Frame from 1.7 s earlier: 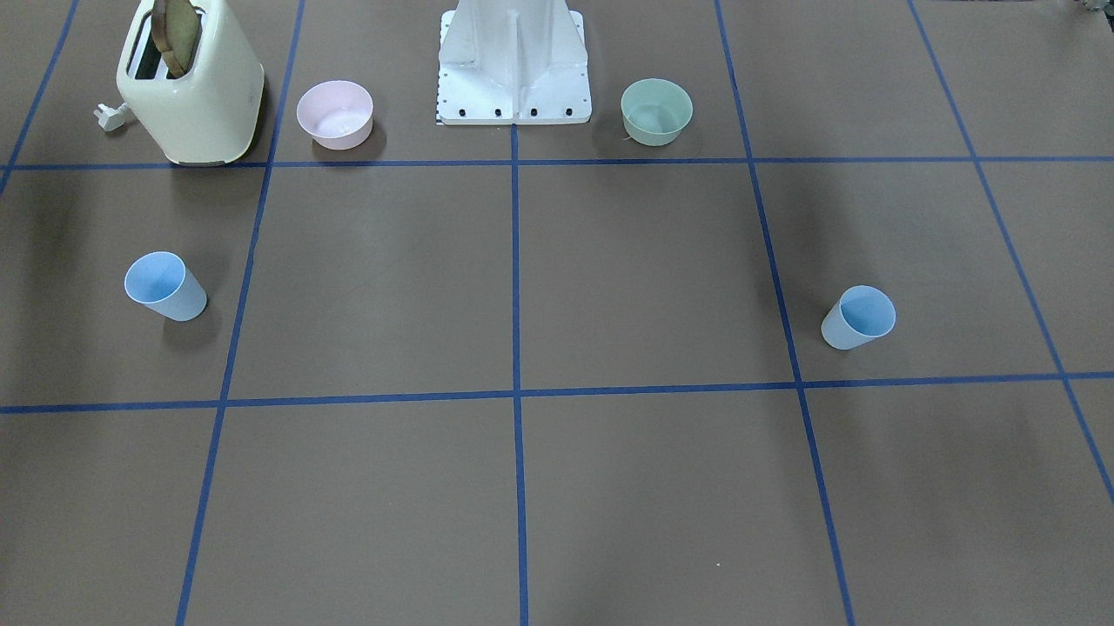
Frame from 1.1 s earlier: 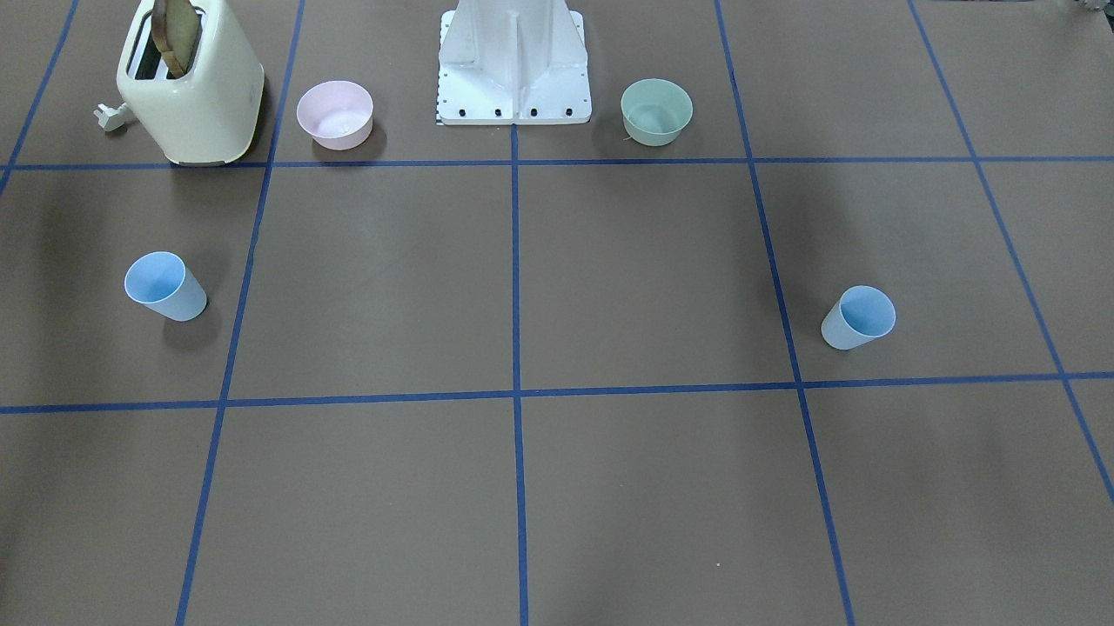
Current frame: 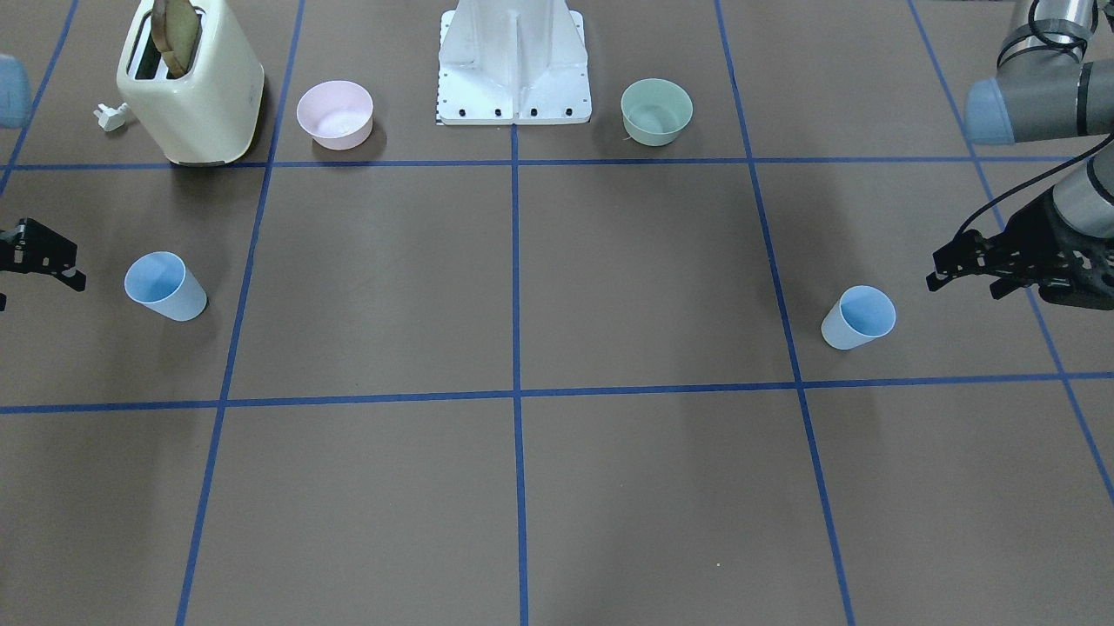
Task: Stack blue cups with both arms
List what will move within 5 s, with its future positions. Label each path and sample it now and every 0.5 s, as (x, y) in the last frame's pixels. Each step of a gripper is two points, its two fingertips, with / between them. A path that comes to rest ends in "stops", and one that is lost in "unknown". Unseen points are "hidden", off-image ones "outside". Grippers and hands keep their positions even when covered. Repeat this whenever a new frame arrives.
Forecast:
light blue cup: (858, 317) (858, 317) (858, 317) (858, 317) (858, 317) (856, 317) (837, 316) (786, 313) (734, 310) (678, 304) (620, 296)
robot's left gripper: (989, 294)/(930, 285) (941, 296)/(889, 290) (920, 298)/(870, 292) (916, 308)/(869, 302) (902, 315)/(862, 310) (899, 315)/(861, 310) (872, 315)/(866, 314) (850, 320)/(849, 320) (772, 314)/(771, 314) (686, 297)/(684, 297) (640, 291)/(638, 292)
robot's right gripper: (79, 287)/(5, 305) (116, 276)/(47, 296) (140, 278)/(72, 298) (156, 278)/(88, 298) (165, 276)/(101, 297) (163, 275)/(101, 295) (164, 274)/(103, 294) (166, 272)/(108, 292) (159, 274)/(111, 292) (137, 286)/(127, 290) (129, 290)/(127, 290)

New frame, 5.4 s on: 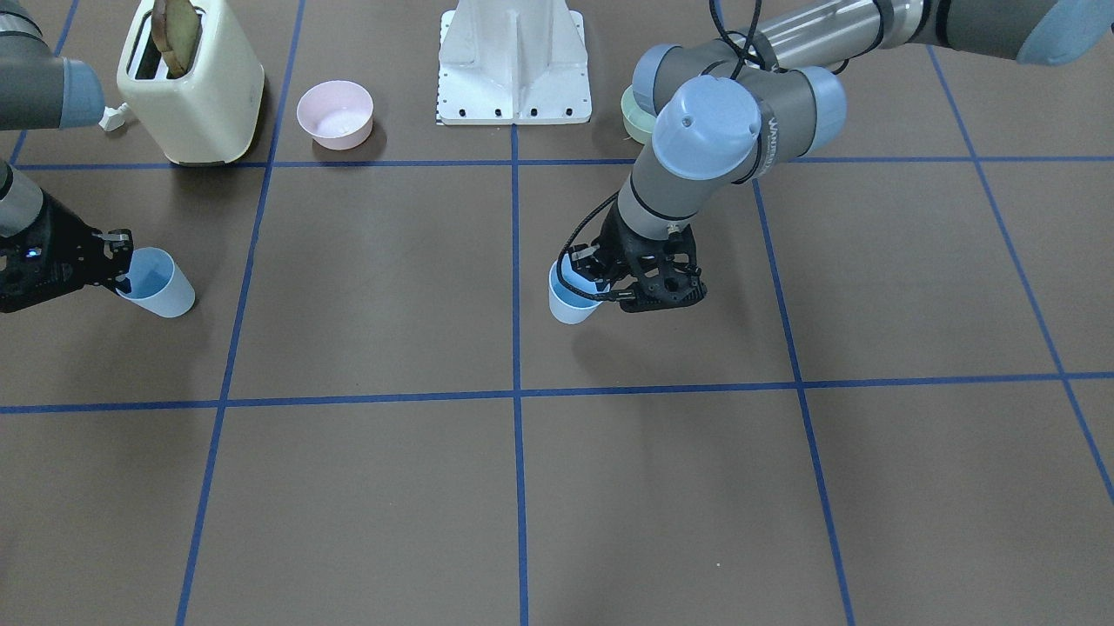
light blue cup: (155, 282) (179, 278) (203, 273) (242, 267) (301, 259) (359, 251) (417, 248) (475, 257) (512, 263) (513, 264) (513, 279)
light blue cup: (576, 290) (554, 290) (531, 289) (518, 289) stops
robot's left gripper: (604, 284)/(602, 284) (558, 276)/(556, 276) (548, 281)/(547, 281) (546, 285)/(544, 285) (543, 288)/(538, 288) (577, 287)/(531, 288) (671, 301)/(610, 297) (742, 322)/(679, 316) (759, 328)/(696, 320) stops
robot's right gripper: (127, 289)/(125, 290) (128, 294)/(126, 295) (163, 288)/(161, 288) (194, 271)/(191, 272) (215, 266)/(213, 267) (280, 260)/(278, 261) (406, 261)/(403, 262) (470, 270)/(468, 271) (486, 269)/(484, 270) stops

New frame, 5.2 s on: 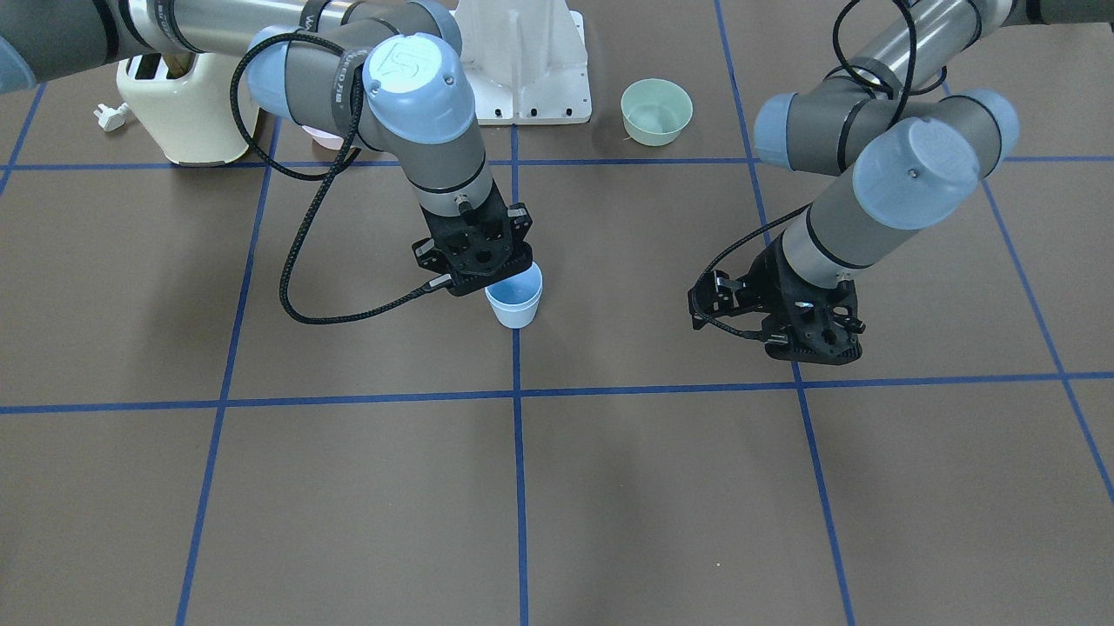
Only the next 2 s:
robot's left gripper: (761, 329)/(697, 321) (769, 332)/(705, 325) (874, 349)/(804, 336) (1016, 358)/(939, 336) outside/(1103, 320)
robot's right gripper: (496, 272)/(478, 279) (506, 264)/(444, 289) (335, 322)/(251, 338) (76, 387)/outside outside

